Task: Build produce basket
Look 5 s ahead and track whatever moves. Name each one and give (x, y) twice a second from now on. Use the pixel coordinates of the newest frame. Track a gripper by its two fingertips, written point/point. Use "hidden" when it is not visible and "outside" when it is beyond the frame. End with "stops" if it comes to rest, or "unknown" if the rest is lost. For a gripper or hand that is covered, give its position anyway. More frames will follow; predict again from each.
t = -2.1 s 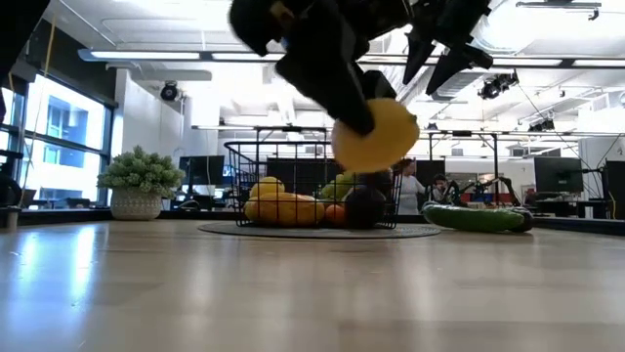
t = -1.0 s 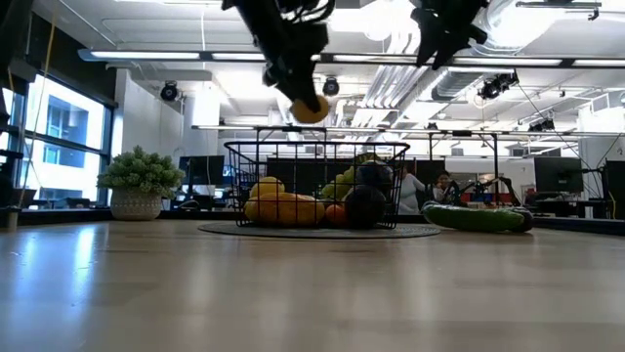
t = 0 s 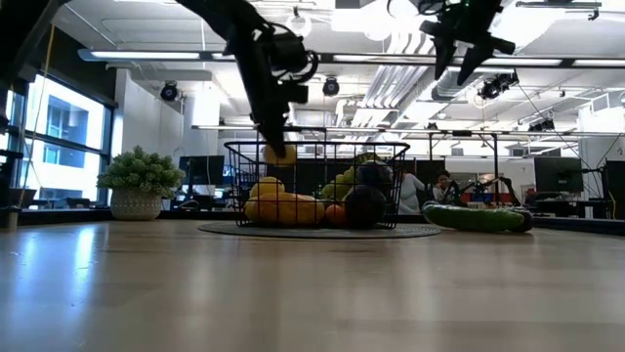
yellow lemon: (280, 154) (275, 168) (280, 177) (305, 187) (309, 193) stops
robot's left gripper: (279, 151)/(281, 153) (274, 164)/(274, 168) (276, 164)/(276, 169) (275, 161)/(275, 169) (280, 138)/(282, 144) (278, 113)/(280, 117) (282, 101)/(284, 101) stops
robot's right gripper: (436, 81)/(456, 85) (439, 89)/(459, 91) (438, 93)/(458, 95) (447, 96)/(467, 98) (459, 103)/(481, 104) (469, 142)/(493, 145) (462, 175)/(483, 180) (469, 204)/(490, 208) (468, 213)/(489, 217) (470, 219)/(492, 224) (473, 219)/(482, 221)

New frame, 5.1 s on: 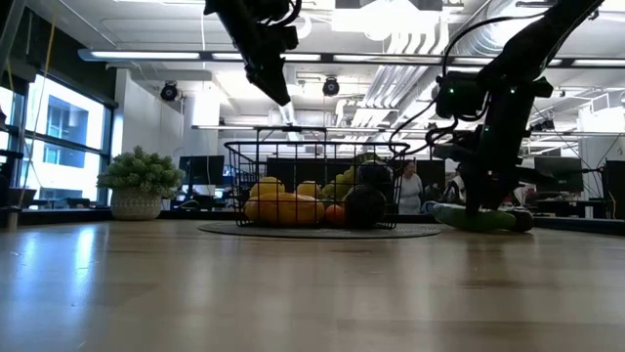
green cucumber: (473, 218) (451, 198) (425, 156) (383, 102) (324, 94) (314, 141) (310, 172) (303, 183) stops
robot's left gripper: (282, 102)/(286, 101) (279, 104)/(282, 103) (274, 99)/(277, 98) (254, 85)/(257, 82) (249, 94)/(247, 80) (228, 114)/(226, 99) (200, 118)/(201, 101) (189, 111)/(193, 93) (177, 82)/(188, 63) (168, 61)/(184, 44) (158, 40)/(176, 16)
robot's right gripper: (471, 218)/(480, 220) (449, 199)/(457, 202) (430, 165)/(438, 168) (382, 93)/(388, 97) (323, 96)/(329, 101) (306, 152)/(312, 157) (307, 157)/(316, 165) (304, 149)/(320, 167) (311, 109)/(324, 128) (333, 111)/(347, 129) (340, 117)/(352, 134)

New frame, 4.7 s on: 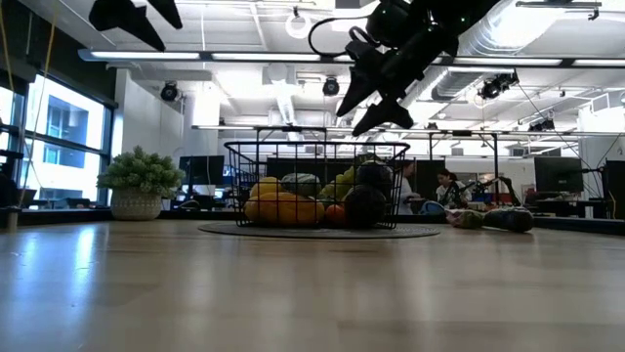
yellow-orange mango: hidden hidden hidden hidden hidden hidden hidden hidden (62, 138) (207, 90) (254, 95)
robot's left gripper: (165, 51)/(181, 34) (154, 37)/(171, 9) (120, 43)/(142, 9) (34, 57)/(64, 20) outside outside outside outside (84, 161)/(114, 144) (231, 100)/(250, 86) (265, 99)/(278, 89)
robot's right gripper: (339, 117)/(352, 134) (341, 117)/(353, 134) (344, 116)/(356, 135) (348, 115)/(358, 135) (350, 114)/(359, 134) (353, 116)/(363, 137) (357, 118)/(366, 138) (362, 119)/(371, 139) (365, 87)/(373, 105) (364, 89)/(376, 105) (365, 95)/(380, 109)

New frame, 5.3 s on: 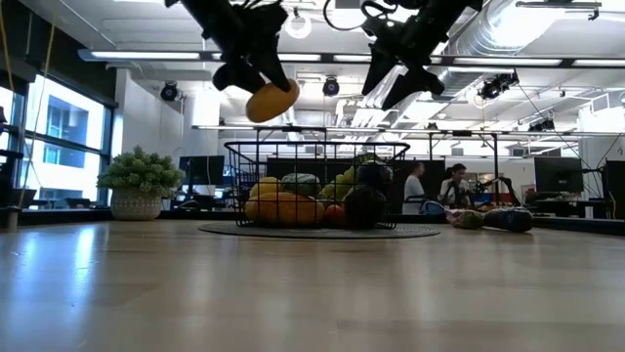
green cucumber: (301, 185) (301, 185) (311, 186) (317, 187) stops
yellow-orange mango: (272, 101) (272, 136) (269, 170) (268, 183) stops
red watermelon slice: hidden hidden hidden hidden hidden hidden hidden hidden hidden (617, 246) (597, 223)
robot's left gripper: (276, 99)/(287, 91) (278, 137)/(287, 131) (267, 153)/(280, 151) (277, 124)/(287, 118) (271, 107)/(278, 100) (260, 96)/(268, 86) (245, 103)/(252, 92) (250, 93)/(255, 77) (250, 90)/(254, 72) (250, 90)/(254, 72) (228, 96)/(229, 79)
robot's right gripper: (365, 96)/(382, 110) (364, 96)/(382, 110) (369, 99)/(388, 113) (384, 104)/(405, 118) (420, 94)/(453, 109) (468, 83)/(515, 96) (557, 94)/(623, 105) outside outside outside outside

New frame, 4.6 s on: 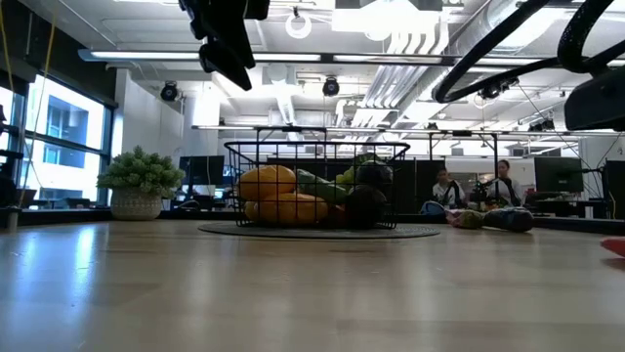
red watermelon slice: (617, 246) (585, 217) (456, 187) (340, 133) (306, 110) (306, 123) (311, 143) (315, 162) (315, 170) (306, 183) (306, 183)
robot's left gripper: (250, 90)/(253, 73) (225, 90)/(226, 73) (199, 67)/(196, 46) (166, 48)/(152, 25) (155, 37)/(132, 16) (146, 44)/(121, 26) (145, 46)/(125, 26) (139, 45)/(123, 20) (134, 46)/(115, 19) (122, 39)/(97, 7) (67, 9)/outside
robot's right gripper: outside outside (474, 203)/(485, 204) (340, 149)/(348, 151) (301, 111)/(307, 114) (315, 127)/(321, 129) (320, 147)/(325, 148) (322, 167)/(327, 169) (317, 166)/(330, 172) (316, 141)/(330, 149) (312, 112)/(329, 125)

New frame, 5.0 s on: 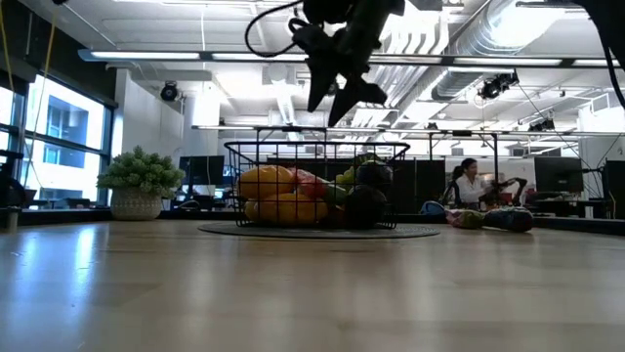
bunch of red grapes: hidden hidden hidden hidden hidden hidden hidden (43, 139) (124, 85) (192, 58) (221, 39)
robot's left gripper: (67, 9)/outside outside outside outside outside outside outside (9, 143)/(7, 143) (142, 89)/(141, 88) (216, 63)/(216, 62) (244, 37)/(244, 36)
robot's right gripper: (312, 112)/(329, 125) (312, 93)/(334, 107) (310, 80)/(335, 96) (310, 80)/(335, 96) (312, 81)/(337, 97) (315, 83)/(339, 98) (320, 58)/(341, 78) (328, 39)/(343, 62) (322, 26)/(329, 54) (306, 32)/(309, 57) (290, 9)/(278, 22)

